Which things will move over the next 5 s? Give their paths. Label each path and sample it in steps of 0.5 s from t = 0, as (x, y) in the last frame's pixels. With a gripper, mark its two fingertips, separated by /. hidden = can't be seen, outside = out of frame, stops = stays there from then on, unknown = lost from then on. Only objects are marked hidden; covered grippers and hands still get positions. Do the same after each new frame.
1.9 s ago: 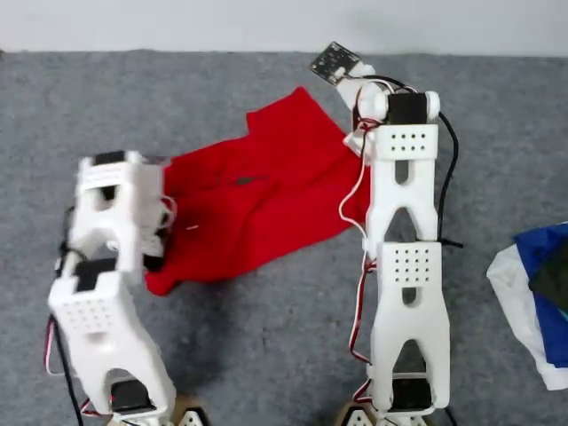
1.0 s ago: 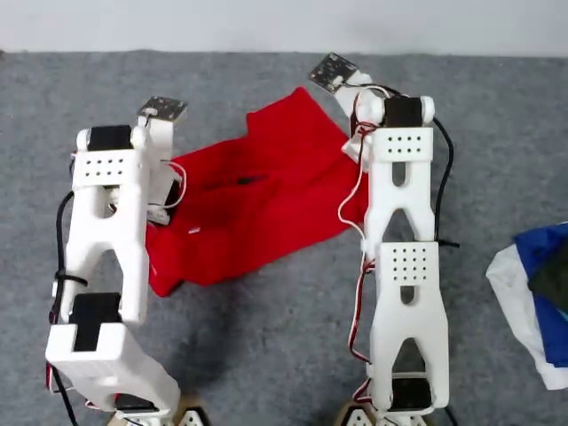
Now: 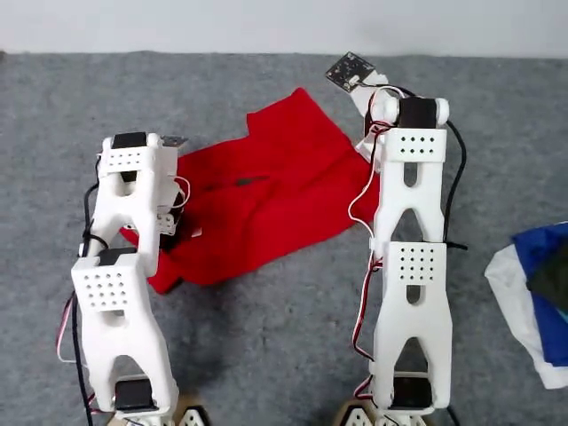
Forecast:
red shirt: (258, 197) (255, 191) (253, 188) (251, 186) stops
left gripper: (166, 251)/(154, 246) (152, 219)/(142, 216) (138, 202)/(128, 201) (125, 195)/(114, 195) (111, 188)/(100, 189) (118, 206)/(103, 204) (139, 241)/(119, 234) (177, 270)/(157, 262) (177, 260)/(154, 254) stops
right gripper: (382, 170)/(392, 164) (382, 170)/(392, 164) (374, 172)/(384, 166) (359, 175)/(369, 168) (345, 177)/(355, 170) (341, 184)/(351, 176) (345, 193)/(356, 184) (355, 200)/(367, 185) (335, 251)/(352, 233) (337, 235)/(355, 219) (339, 221)/(357, 208)

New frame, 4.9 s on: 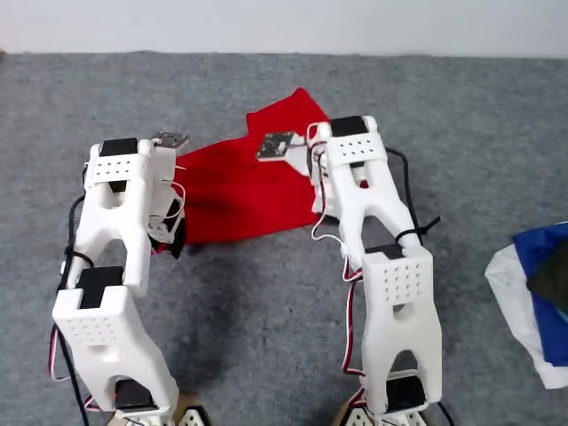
red shirt: (248, 182) (251, 182) (254, 182) (262, 187) (273, 196) (280, 210) (286, 224) (293, 239) stops
left gripper: (177, 260)/(154, 254) (172, 261)/(155, 255) (168, 262)/(157, 256) (165, 261)/(157, 256) (164, 259)/(155, 254) (174, 264)/(158, 260) (187, 272)/(161, 269) (199, 279)/(164, 277) (185, 263)/(170, 260) (178, 251)/(169, 248) (165, 274)/(157, 268)
right gripper: (338, 222)/(357, 208) (343, 220)/(358, 209) (348, 218)/(359, 210) (351, 230)/(360, 223) (352, 251)/(362, 244) (363, 266)/(373, 260) (377, 281)/(387, 274) (390, 295)/(400, 288) (393, 298)/(403, 291) (393, 298)/(403, 291) (386, 280)/(404, 269)

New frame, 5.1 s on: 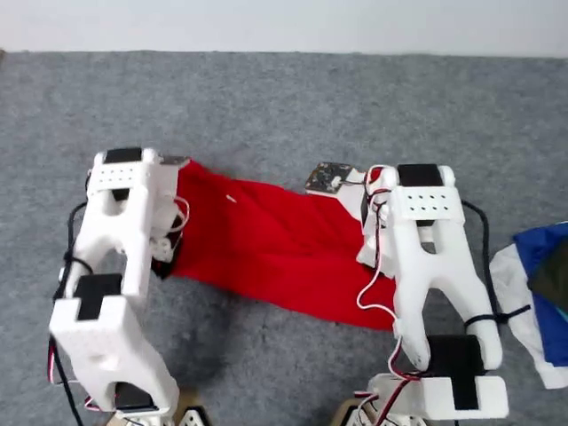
red shirt: (292, 243) (285, 251) (278, 252) (278, 252) (277, 250) stops
left gripper: (162, 280)/(154, 273) (160, 310)/(150, 302) (144, 296)/(130, 292) (153, 305)/(130, 300) (155, 308)/(130, 304) (154, 308)/(130, 304) (154, 308)/(130, 304) stops
right gripper: (384, 276)/(405, 264) (377, 253)/(400, 242) (368, 262)/(393, 252) (356, 275)/(382, 263) (350, 268)/(372, 258) (360, 250)/(378, 242) (368, 233)/(387, 224) (363, 222)/(385, 212) (343, 234)/(365, 222) (331, 244)/(352, 232) (341, 239)/(356, 229)

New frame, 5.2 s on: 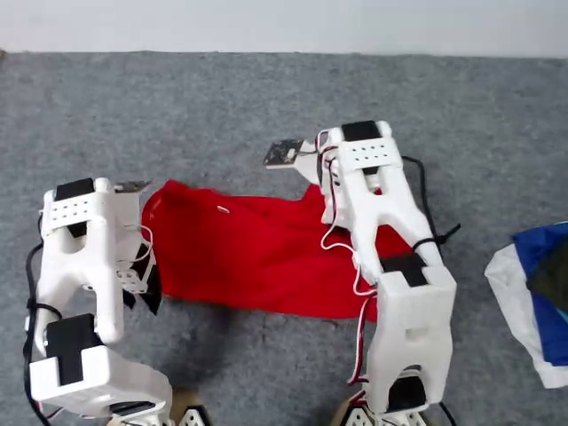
left gripper: (155, 315)/(131, 310) (149, 318)/(132, 313) (149, 300)/(128, 297) (142, 255)/(120, 254) (142, 213)/(122, 213) (161, 200)/(144, 200) (175, 187)/(161, 187) (170, 173)/(157, 175) (152, 180)/(133, 180) (135, 209)/(112, 208) (134, 240)/(106, 235)
right gripper: (348, 235)/(360, 226) (349, 212)/(360, 204) (348, 203)/(361, 195) (359, 213)/(376, 205) (369, 239)/(390, 231) (368, 270)/(390, 261) (370, 296)/(393, 288) (382, 295)/(406, 287) (385, 255)/(411, 247) (379, 224)/(403, 216) (367, 206)/(389, 197)

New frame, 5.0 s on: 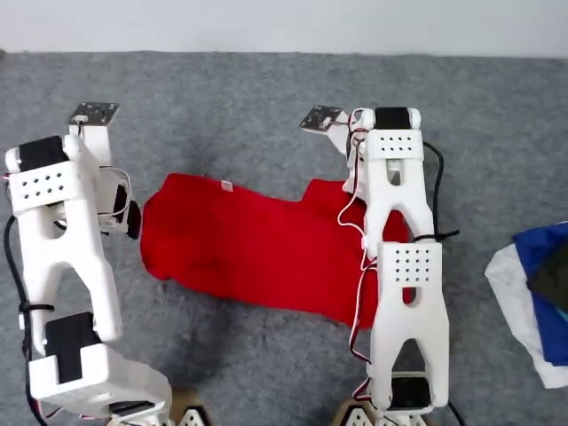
red shirt: (283, 248) (283, 247) (280, 248) (271, 255) (271, 255) (271, 255) (271, 256) (271, 256) (271, 256) (271, 256) (278, 256)
left gripper: (134, 240)/(106, 235) (138, 251)/(111, 248) (140, 254)/(113, 249) (140, 254)/(113, 249) (142, 261)/(115, 256) (144, 268)/(116, 263) (141, 272)/(118, 267) (135, 265)/(117, 261) (141, 256)/(120, 253) (181, 248)/(144, 244) (196, 241)/(177, 238)
right gripper: (367, 206)/(389, 197) (369, 200)/(380, 193) (352, 231)/(363, 225) (339, 293)/(350, 288) (342, 269)/(356, 262) (345, 246)/(363, 236) (335, 238)/(356, 228) (308, 253)/(328, 242) (322, 243)/(343, 234) (398, 246)/(418, 243) (455, 253)/(473, 256)

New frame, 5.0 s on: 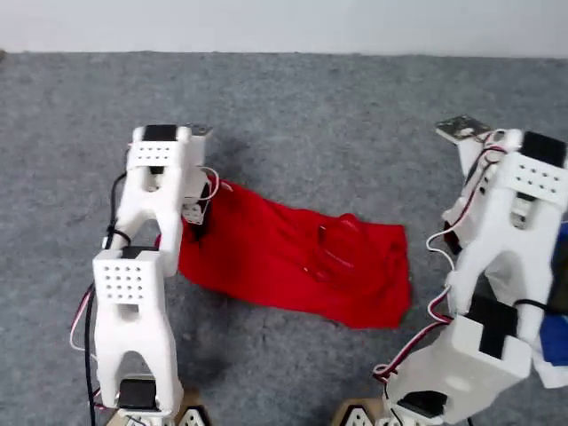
red shirt: (278, 256) (300, 258) (326, 262) (333, 262) (340, 263) (343, 263) (343, 263) (342, 263) (342, 261) (344, 256) (347, 251)
left gripper: (196, 241)/(177, 238) (251, 247)/(242, 244) (322, 255)/(312, 249) (320, 239)/(305, 233) (318, 224)/(299, 217) (267, 241)/(252, 236) (214, 271)/(204, 266) (209, 279)/(200, 273) (209, 281)/(199, 276) (208, 287)/(199, 282) (208, 293)/(198, 288)
right gripper: (455, 253)/(473, 256) (479, 263)/(496, 267) (500, 272)/(516, 278) (484, 271)/(501, 276) (468, 269)/(485, 274) (421, 264)/(442, 264) (387, 258)/(412, 255) (391, 263)/(424, 260) (383, 265)/(426, 260) (386, 252)/(425, 249) (390, 238)/(424, 238)

